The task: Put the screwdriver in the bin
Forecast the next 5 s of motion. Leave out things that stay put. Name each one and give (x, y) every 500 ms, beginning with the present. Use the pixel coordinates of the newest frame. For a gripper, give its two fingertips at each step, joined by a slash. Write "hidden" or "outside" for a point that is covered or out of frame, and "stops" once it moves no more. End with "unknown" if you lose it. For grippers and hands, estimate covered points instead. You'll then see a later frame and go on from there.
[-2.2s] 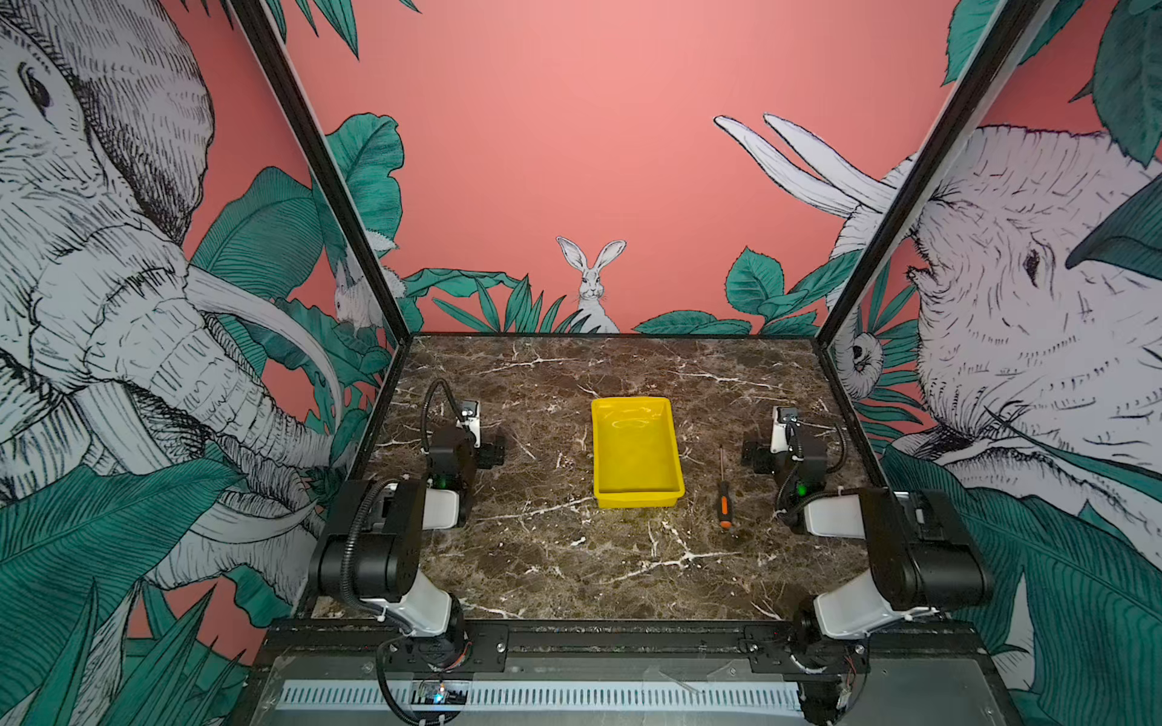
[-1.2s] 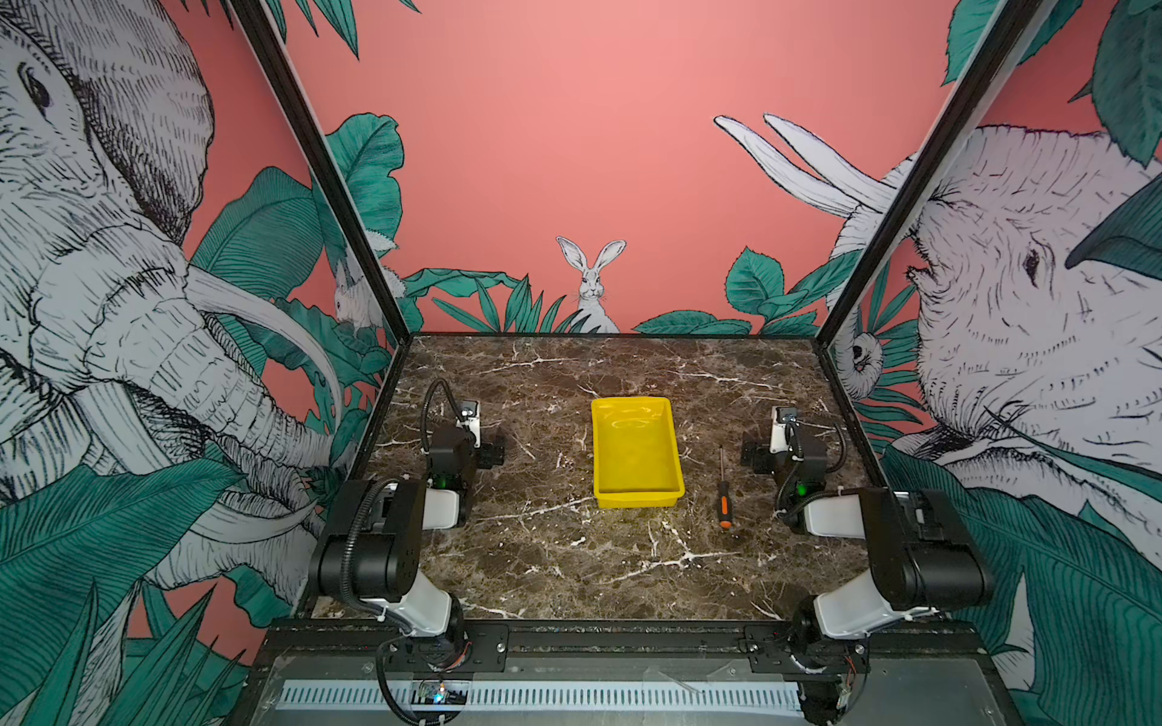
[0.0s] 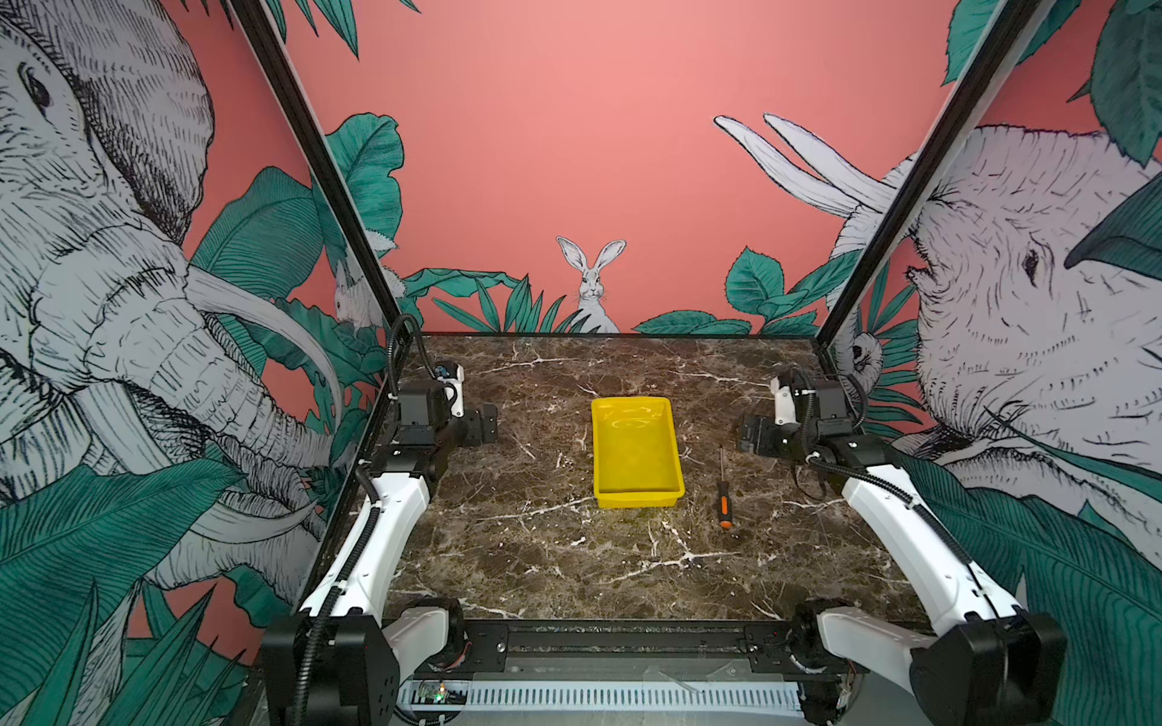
orange and black screwdriver: (724, 495) (724, 495) (724, 495) (724, 495) (724, 495) (728, 487) (722, 457) (668, 442) (637, 447) stops
left gripper: (441, 428)/(492, 428) (459, 431)/(509, 432) (481, 440)/(529, 443) (501, 452)/(546, 457) (501, 456)/(546, 461) (496, 460)/(541, 465) (492, 462)/(537, 468) (495, 466)/(540, 474) (509, 470)/(552, 481) stops
right gripper: (746, 436)/(793, 436) (723, 480)/(764, 479) (714, 499)/(747, 497) (715, 505)/(737, 503) (717, 505)/(732, 503) (721, 496)/(736, 494) (717, 468)/(732, 466) (666, 455)/(680, 449) (637, 461)/(650, 454) stops

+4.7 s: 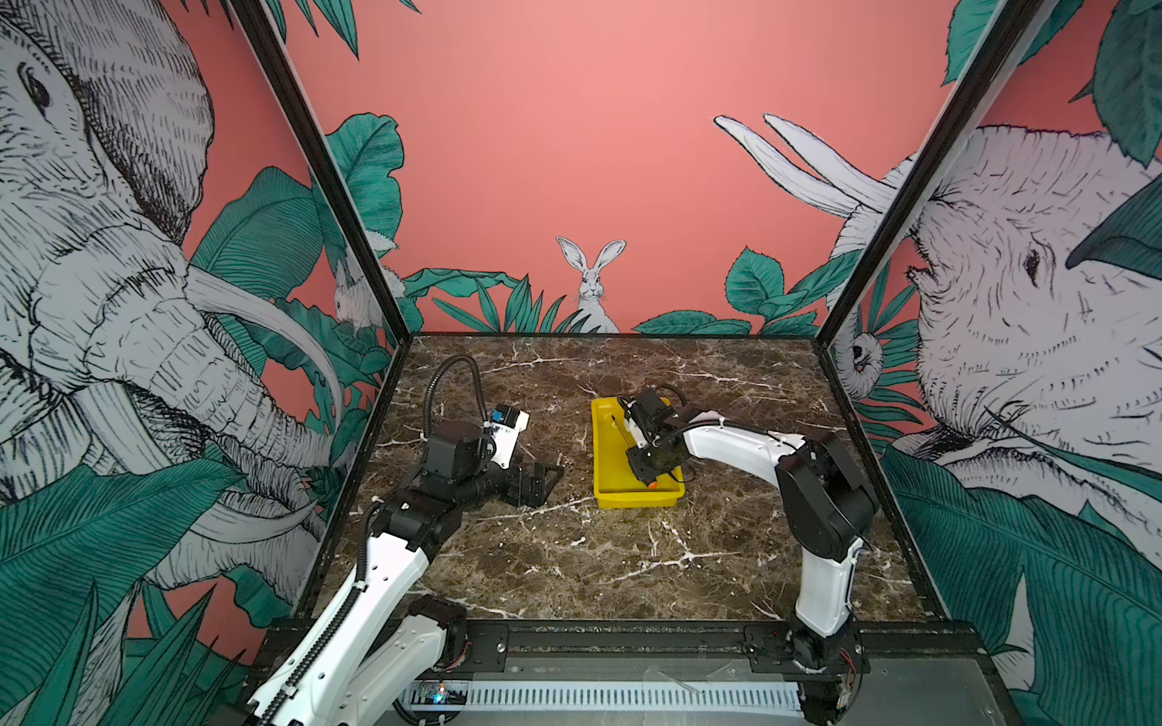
left gripper: (514, 472)/(556, 483) (510, 472)/(552, 483) (489, 469)/(534, 475) (468, 446)/(515, 447) (452, 448)/(496, 448) stops
right gripper: (634, 466)/(646, 459) (632, 468)/(650, 459) (653, 438)/(688, 426) (729, 440)/(774, 437) (744, 471)/(788, 469) (740, 477)/(782, 475) (742, 468)/(784, 468) (746, 460)/(787, 460) stops

